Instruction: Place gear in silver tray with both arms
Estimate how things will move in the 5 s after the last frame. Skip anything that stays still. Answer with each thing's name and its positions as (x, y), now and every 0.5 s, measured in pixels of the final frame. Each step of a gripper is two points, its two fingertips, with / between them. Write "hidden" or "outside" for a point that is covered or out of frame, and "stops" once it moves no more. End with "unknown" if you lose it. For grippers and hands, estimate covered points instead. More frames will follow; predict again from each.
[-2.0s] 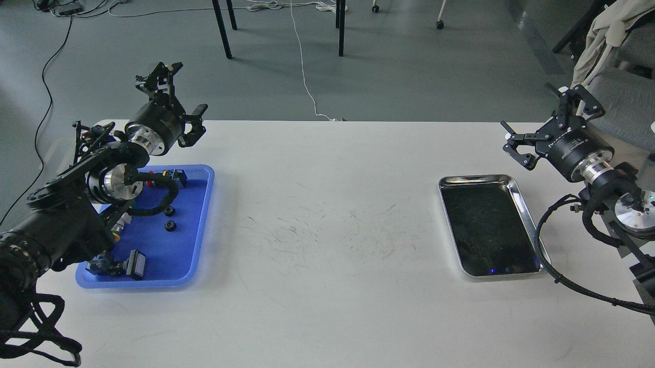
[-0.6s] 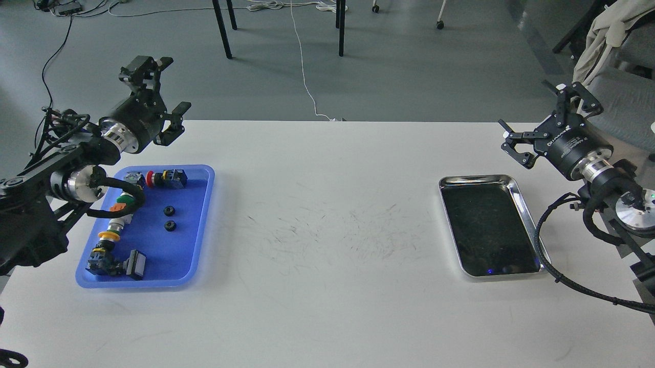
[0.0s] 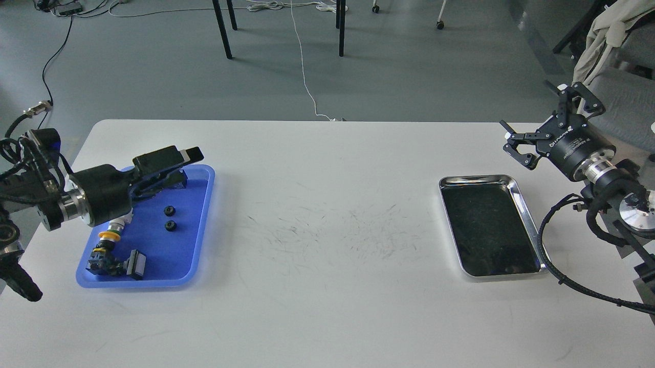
robot's left gripper: (198, 159)/(179, 179) (189, 196)/(156, 195) (189, 206)/(156, 202) (182, 204)/(150, 202) (185, 211)/(157, 209) (185, 216)/(162, 213) (180, 215)/(168, 214) (177, 212)/(174, 211) (171, 177)/(169, 176) (257, 138)/(255, 137) (378, 183)/(375, 182)

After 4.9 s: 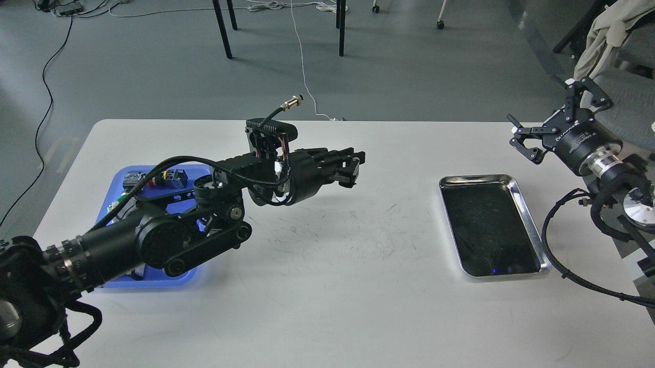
robot's left gripper: (366, 164)/(364, 163) (363, 201)/(360, 200) (368, 216)/(365, 215) (382, 236)/(369, 230) (398, 214)/(365, 207) (331, 127)/(309, 148) (185, 93)/(187, 131) (163, 95)/(171, 134) stops
robot's right gripper: (553, 78)/(512, 114) (558, 80)/(517, 116) (557, 80)/(516, 116) (558, 80)/(517, 116) (554, 81)/(514, 116) (531, 62)/(496, 104) (390, 94)/(405, 131) (351, 221)/(389, 215) (369, 251)/(405, 240) (382, 250)/(412, 240) (374, 253)/(398, 244)

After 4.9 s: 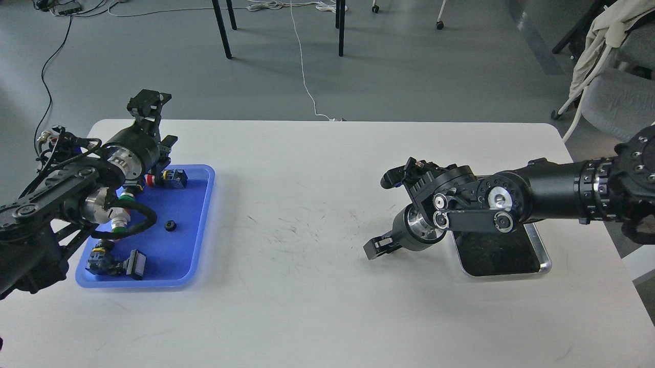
small black gear: (391, 246) (388, 248) (401, 213) (458, 209) (472, 213) stops
robot's left gripper: (164, 97)/(172, 135) (161, 96)/(169, 135) (161, 93)/(169, 132) (165, 93)/(173, 132) (165, 94)/(173, 132) (165, 94)/(173, 132) (169, 94)/(177, 133) (167, 93)/(175, 132) (166, 92)/(175, 131) (137, 70)/(146, 112) (189, 150)/(161, 160)
robot's right gripper: (373, 253)/(400, 243) (385, 251)/(394, 247) (393, 226)/(395, 225) (462, 204)/(464, 204) (465, 221)/(471, 222) (468, 221)/(475, 221) (468, 209)/(475, 210) (467, 206)/(489, 209) (446, 178)/(481, 185) (485, 16)/(473, 66) (565, 86)/(522, 119)

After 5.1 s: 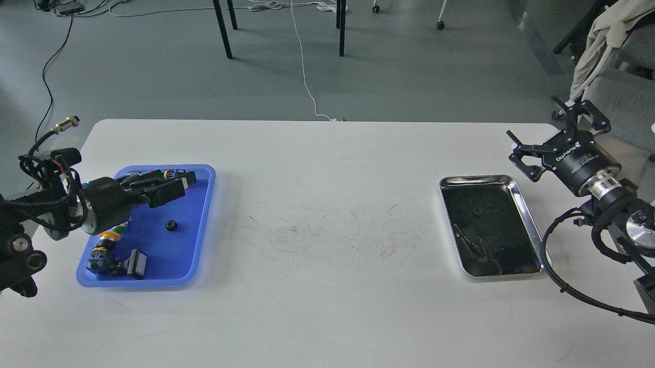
robot's left gripper: (192, 177)/(161, 176) (188, 220)/(157, 211) (187, 221)/(157, 214) (181, 226)/(157, 221) (178, 225)/(167, 222) (172, 223)/(170, 223) (192, 165)/(190, 165) (325, 176)/(322, 175) (386, 203)/(383, 202) (381, 221)/(378, 220) (384, 239)/(374, 236)
robot's right gripper: (551, 100)/(510, 131) (557, 110)/(517, 141) (554, 118)/(516, 149) (553, 118)/(515, 150) (559, 116)/(521, 148) (559, 116)/(521, 148) (560, 112)/(521, 144) (566, 110)/(527, 142) (568, 109)/(528, 141) stops

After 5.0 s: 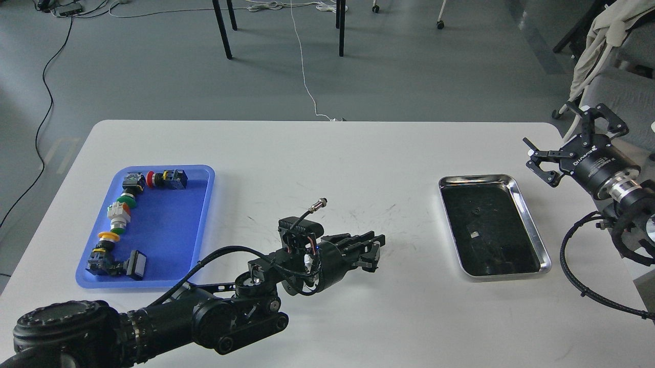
robot's left gripper: (385, 239)/(374, 236) (395, 237)/(362, 229) (365, 133)/(339, 150) (215, 72)/(216, 111) (169, 72)/(174, 112) (166, 69)/(171, 109) stops
robot's right gripper: (567, 104)/(527, 137) (566, 104)/(527, 136) (528, 72)/(497, 113) (377, 130)/(400, 158) (339, 227)/(376, 216) (352, 242)/(388, 229) (360, 248)/(389, 238) (365, 244)/(391, 236) (364, 246)/(388, 238) (365, 245)/(384, 239) (371, 248)/(379, 245)

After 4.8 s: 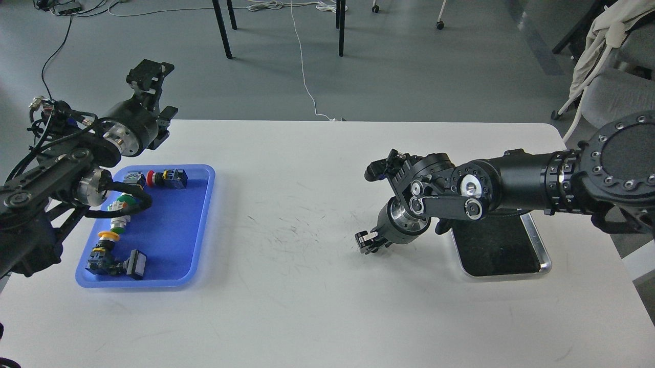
small black gear: (372, 246) (365, 235) (403, 202) (460, 209) (471, 227) (473, 227) (477, 231) stops
robot's left gripper: (166, 66)/(172, 106) (165, 66)/(170, 106) (166, 66)/(172, 106) (173, 68)/(178, 108) (173, 68)/(179, 107) (173, 67)/(178, 107) (173, 67)/(178, 106) (173, 67)/(178, 106) (170, 65)/(176, 105) (160, 66)/(176, 106) (170, 74)/(193, 112)
robot's right gripper: (366, 249)/(384, 243) (374, 246)/(375, 246) (390, 176)/(392, 176) (468, 223)/(469, 223) (468, 234)/(470, 234) (468, 232)/(470, 232) (477, 237)/(479, 237) (471, 233)/(490, 234) (452, 181)/(487, 191) (565, 18)/(527, 64) (519, 81)/(479, 117)

